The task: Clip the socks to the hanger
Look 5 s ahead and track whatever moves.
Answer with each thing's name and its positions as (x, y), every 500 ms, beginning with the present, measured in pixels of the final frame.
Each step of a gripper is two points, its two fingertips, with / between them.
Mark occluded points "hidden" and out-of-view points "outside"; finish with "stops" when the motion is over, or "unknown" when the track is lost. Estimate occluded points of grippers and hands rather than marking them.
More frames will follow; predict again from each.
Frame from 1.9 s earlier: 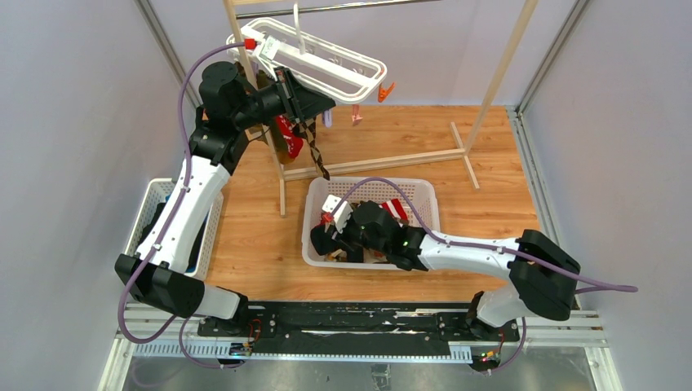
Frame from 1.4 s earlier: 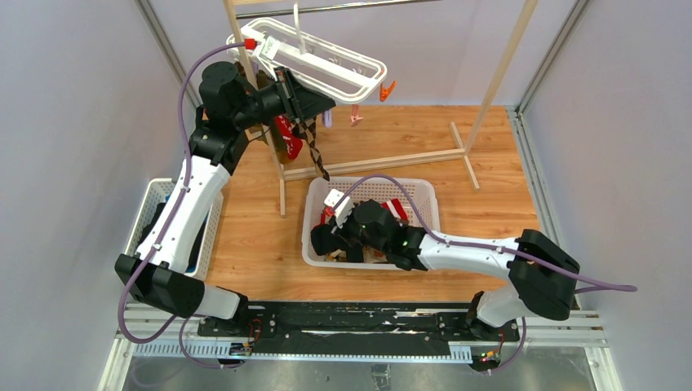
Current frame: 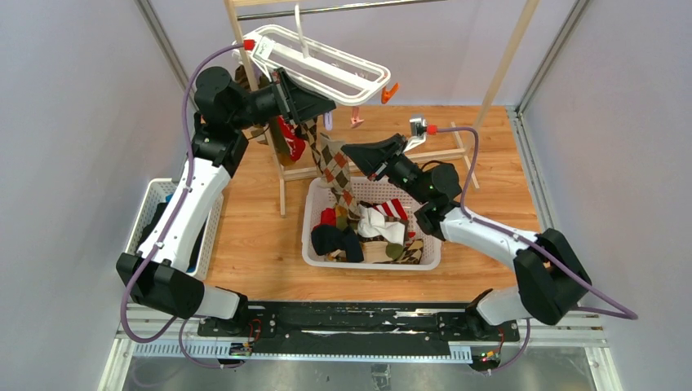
brown argyle sock: (336, 176) (335, 169) (334, 163) (333, 158) (332, 156) (328, 157) (335, 155) (340, 152) (331, 151) (322, 147) (323, 158)
robot's left gripper: (334, 103)/(335, 103) (334, 102)/(335, 103) (334, 103)/(334, 104) (334, 103)/(334, 104) (333, 102)/(334, 103) (333, 102)/(334, 102) (333, 102)/(334, 103) (333, 102)/(335, 104) (332, 103)/(335, 106) (327, 101)/(331, 105) (320, 110)/(326, 116)
robot's right gripper: (343, 146)/(343, 145) (340, 135)/(340, 135) (338, 132)/(338, 132) (338, 127)/(338, 127) (340, 121)/(340, 121) (333, 122)/(333, 122) (340, 120)/(340, 120) (341, 116)/(341, 116) (339, 119)/(339, 118) (341, 138)/(340, 131) (346, 127)/(344, 117)

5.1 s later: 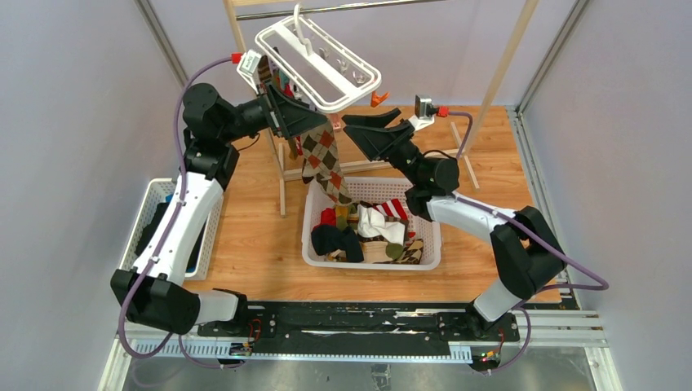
brown argyle sock: (323, 160) (308, 162) (309, 147) (305, 155) (322, 145) (336, 143) (342, 144) (342, 144) (339, 141) (334, 144) (331, 145)
robot's left gripper: (320, 111)/(326, 116) (299, 124)/(315, 132) (278, 132)/(304, 141) (281, 128)/(305, 143) (247, 122)/(277, 132) (220, 114)/(254, 121) (237, 122)/(265, 130) (245, 126)/(270, 135) (254, 131)/(275, 138) (295, 145)/(310, 158) (318, 140)/(331, 155)
robot's right gripper: (346, 126)/(344, 116) (339, 123)/(337, 115) (338, 122)/(336, 114) (339, 129)/(337, 120) (348, 145)/(348, 135) (357, 138)/(357, 128) (376, 117)/(374, 108) (374, 104)/(370, 97) (376, 109)/(373, 102) (365, 116)/(362, 109) (367, 129)/(363, 120)

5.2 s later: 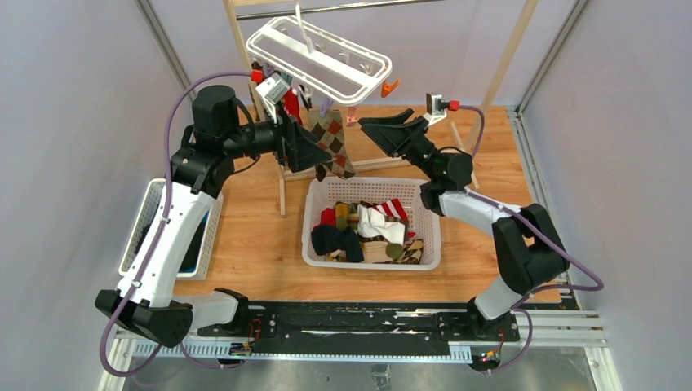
brown argyle sock: (330, 144) (331, 145) (329, 147) (325, 150) (321, 152) (317, 152) (321, 150) (330, 145) (336, 143) (341, 140) (345, 136)
robot's left gripper: (318, 139)/(332, 154) (317, 140)/(331, 156) (316, 137)/(330, 154) (314, 131)/(330, 148) (315, 125)/(330, 139) (318, 117)/(329, 129) (315, 109)/(327, 121) (313, 107)/(326, 119) (312, 107)/(325, 119) (310, 108)/(323, 120) (310, 118)/(322, 131)
robot's right gripper: (363, 125)/(360, 119) (358, 113)/(352, 109) (350, 118)/(345, 115) (342, 122)/(340, 120) (335, 129)/(334, 128) (328, 134)/(328, 132) (341, 148)/(356, 127) (328, 148)/(355, 126) (343, 127)/(369, 111) (358, 113)/(363, 110) (358, 112)/(363, 109)

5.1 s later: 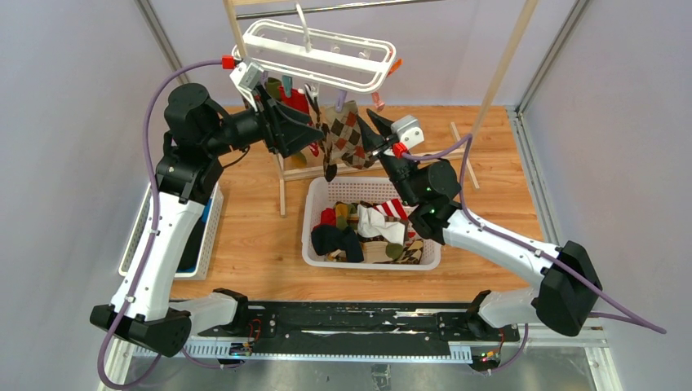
brown argyle sock: (346, 136) (341, 134) (343, 139) (336, 142) (337, 143) (331, 144) (323, 147) (317, 149) (313, 147) (312, 148) (318, 146)
robot's left gripper: (311, 118)/(322, 131) (311, 119)/(323, 132) (311, 119)/(323, 132) (310, 119)/(322, 132) (307, 117)/(319, 130) (307, 117)/(321, 134) (328, 113)/(344, 134) (337, 106)/(354, 124) (336, 108)/(352, 120) (338, 112)/(344, 116) (336, 114)/(340, 116)
robot's right gripper: (357, 113)/(364, 108) (369, 114)/(386, 107) (363, 116)/(387, 101) (357, 114)/(376, 100) (352, 112)/(359, 107) (352, 112)/(355, 110) (337, 117)/(341, 114) (333, 118)/(336, 115) (323, 124)/(326, 121) (319, 128)/(324, 124) (336, 141)/(351, 129)

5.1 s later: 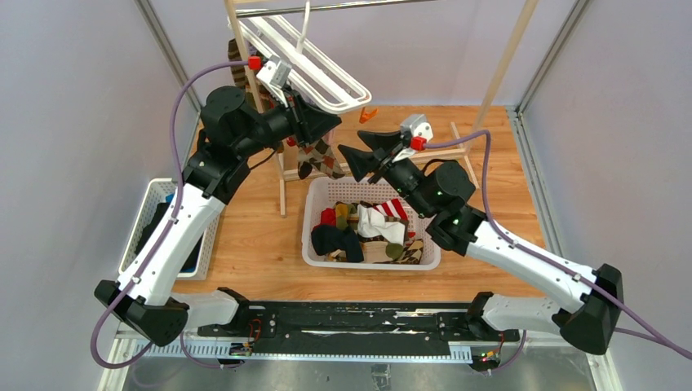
white sock: (379, 225) (379, 225) (379, 225) (379, 223) (370, 209) (351, 215) (340, 219) (345, 215) stops
robot's left gripper: (336, 114)/(339, 116) (330, 113)/(333, 115) (330, 114)/(333, 116) (329, 114)/(332, 116) (329, 114)/(331, 116) (329, 114)/(331, 116) (327, 113)/(330, 115) (327, 113)/(329, 114) stops
robot's right gripper: (340, 144)/(356, 131) (363, 176)/(384, 167) (368, 208)/(383, 203) (374, 218)/(375, 217) (368, 185)/(368, 185) (340, 198)/(340, 198) (350, 196)/(350, 196) (366, 199)/(384, 186) (382, 214)/(390, 189) (374, 223)/(372, 203) (362, 219)/(362, 216)

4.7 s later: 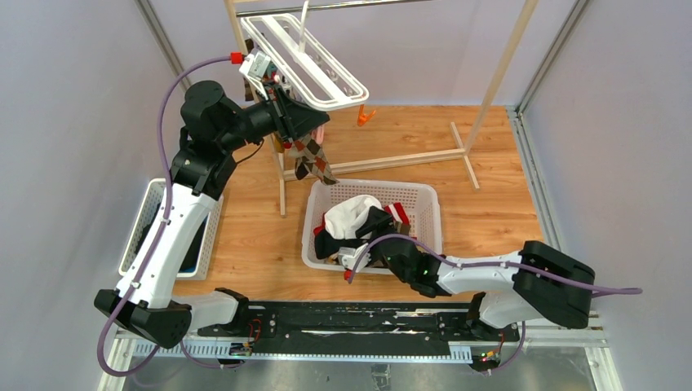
white sock: (351, 216) (349, 218) (348, 214) (343, 223) (342, 239) (349, 237) (350, 237) (350, 237) (350, 235) (348, 228) (330, 206)
robot's right gripper: (372, 226)/(369, 208) (358, 217)/(358, 216) (362, 198)/(362, 198) (348, 221)/(348, 220) (351, 238)/(351, 238) (357, 227)/(368, 226) (361, 224)/(370, 211) (345, 226)/(350, 209) (344, 230)/(347, 214) (342, 211)/(343, 211) (330, 183)/(330, 182)

